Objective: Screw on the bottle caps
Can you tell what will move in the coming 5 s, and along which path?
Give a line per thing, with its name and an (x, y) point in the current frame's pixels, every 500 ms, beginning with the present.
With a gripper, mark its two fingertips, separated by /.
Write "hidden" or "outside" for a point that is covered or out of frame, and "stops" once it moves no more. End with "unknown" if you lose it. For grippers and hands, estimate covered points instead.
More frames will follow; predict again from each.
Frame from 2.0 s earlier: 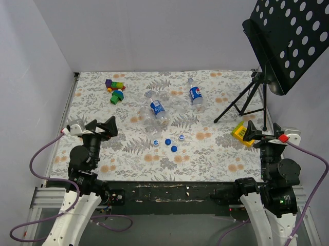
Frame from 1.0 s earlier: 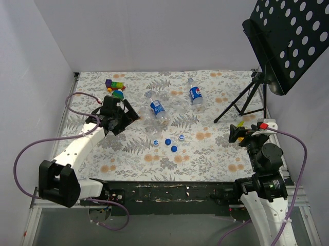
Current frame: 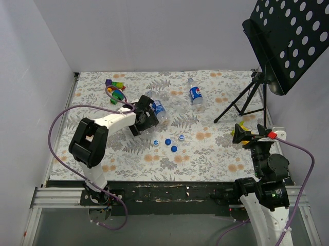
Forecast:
clear unlabeled plastic bottle: (150, 122) (142, 116) (141, 112) (148, 120) (153, 131) (155, 134) (155, 135) (156, 131) (156, 131) stops
robot's left gripper: (139, 134)/(154, 125) (137, 133)/(147, 128) (135, 116)/(146, 117) (147, 121)/(154, 131) (153, 129)/(159, 141) (155, 131)/(160, 143) (154, 129)/(161, 148) (156, 121)/(163, 141) (161, 121)/(166, 142) (165, 124)/(168, 143) (165, 127)/(167, 141)
robot's right gripper: (237, 123)/(258, 124) (235, 124)/(255, 123) (211, 128)/(227, 121) (195, 133)/(206, 125) (174, 127)/(181, 115) (169, 128)/(173, 118) (170, 124)/(172, 121) (172, 124)/(174, 120) (170, 126)/(171, 122) (168, 128)/(169, 124) (166, 130)/(167, 126)

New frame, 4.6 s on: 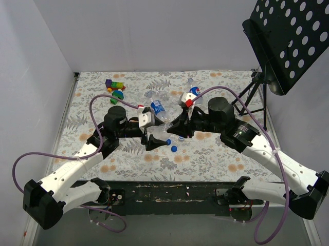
clear unlabeled plastic bottle: (155, 131) (153, 129) (150, 128) (145, 127) (140, 126) (139, 125) (139, 124) (142, 124) (146, 124) (149, 129) (151, 134)
robot's left gripper: (166, 125)/(168, 143) (164, 128)/(166, 141) (152, 118)/(160, 127) (136, 113)/(147, 117) (138, 110)/(149, 114) (136, 107)/(147, 111) (137, 108)/(148, 112) (140, 109)/(151, 115) (147, 114)/(156, 122) (153, 121)/(158, 133) (159, 129)/(161, 142)
robot's right gripper: (167, 129)/(169, 125) (165, 130)/(167, 127) (166, 126)/(178, 113) (174, 132)/(189, 125) (177, 137)/(189, 132) (177, 136)/(186, 133) (178, 137)/(184, 135) (179, 137)/(183, 136) (177, 134)/(181, 132) (175, 121)/(178, 117) (166, 123)/(166, 119)

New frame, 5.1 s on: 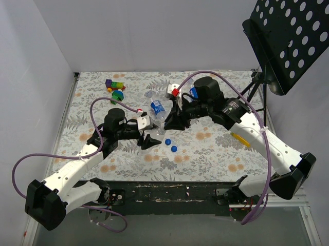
clear unlabeled plastic bottle: (152, 136) (151, 137) (151, 137) (151, 140) (152, 143) (151, 142) (150, 138) (148, 134) stops
robot's left gripper: (159, 129)/(161, 142) (159, 130)/(161, 142) (159, 131)/(161, 143) (160, 137)/(161, 150) (161, 140)/(160, 152) (158, 134)/(160, 146) (154, 127)/(159, 139) (154, 122)/(159, 134) (153, 121)/(158, 134) stops
robot's right gripper: (164, 127)/(165, 122) (162, 131)/(163, 126) (162, 132)/(163, 127) (162, 138)/(162, 133) (161, 140)/(160, 135) (158, 134)/(158, 130) (155, 128)/(156, 124) (154, 123)/(163, 110) (151, 119)/(162, 111) (152, 121)/(158, 117) (152, 122)/(157, 118)

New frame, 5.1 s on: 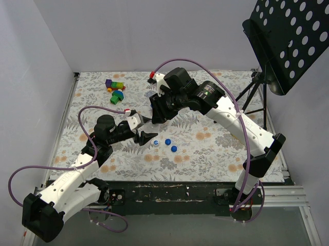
clear unlabeled plastic bottle: (148, 133) (148, 133) (148, 133) (148, 133) (150, 132) (151, 132) (151, 134) (153, 136) (154, 137) (156, 137) (154, 135)
robot's left gripper: (152, 121)/(158, 133) (152, 121)/(158, 133) (152, 121)/(158, 133) (153, 122)/(158, 133) (157, 121)/(161, 133) (154, 118)/(160, 130) (154, 120)/(159, 132) (159, 127)/(162, 139) (161, 130)/(163, 142) (166, 129)/(165, 141) (164, 127)/(164, 140)
robot's right gripper: (152, 122)/(157, 118) (152, 123)/(158, 118) (152, 123)/(157, 118) (154, 123)/(158, 119) (158, 121)/(162, 117) (160, 114)/(165, 111) (166, 111)/(169, 107) (161, 125)/(163, 119) (163, 131)/(163, 125) stops

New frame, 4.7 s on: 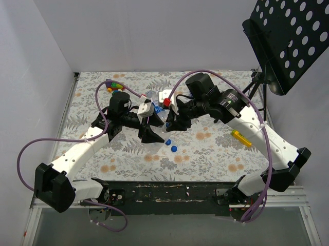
clear unlabeled plastic bottle: (156, 137) (153, 134) (150, 129) (154, 131) (159, 135) (158, 135) (157, 135) (156, 131) (154, 128) (155, 129) (158, 131)
blue and white bottle cap: (168, 125) hidden hidden hidden (170, 122) hidden hidden hidden hidden (166, 115) (168, 118)
robot's left gripper: (167, 128)/(165, 140) (160, 125)/(162, 137) (154, 118)/(161, 129) (157, 112)/(163, 123) (168, 125)/(169, 137) (168, 126)/(169, 138) (167, 127)/(168, 139) (159, 119)/(163, 131) (157, 116)/(163, 128) (164, 121)/(167, 132) (166, 122)/(168, 134)
robot's right gripper: (166, 130)/(166, 124) (161, 127)/(162, 122) (157, 119)/(161, 115) (164, 116)/(174, 102) (170, 129)/(170, 114) (168, 129)/(168, 118) (167, 129)/(167, 123) (161, 120)/(165, 117) (159, 120)/(169, 113) (170, 118)/(174, 106) (170, 125)/(170, 115)

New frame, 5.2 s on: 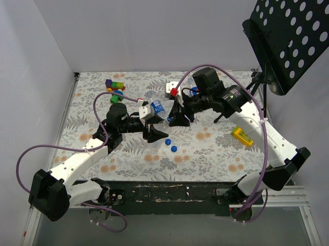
blue and white bottle cap: (170, 119) hidden (164, 112) (164, 113) (164, 115) (164, 115) (164, 115) (163, 115) stops
robot's left gripper: (166, 123)/(168, 134) (164, 123)/(167, 134) (162, 116)/(166, 128) (162, 117)/(167, 129) (163, 117)/(167, 130) (163, 118)/(167, 130) (163, 117)/(167, 130) (162, 117)/(166, 129) (161, 115)/(166, 127) (162, 117)/(166, 129) (159, 114)/(165, 124)
robot's right gripper: (169, 125)/(169, 117) (166, 122)/(166, 119) (165, 123)/(169, 113) (166, 131)/(171, 111) (164, 131)/(167, 110) (164, 133)/(167, 112) (163, 131)/(167, 111) (163, 132)/(165, 112) (163, 132)/(166, 112) (162, 130)/(166, 110) (161, 130)/(164, 110)

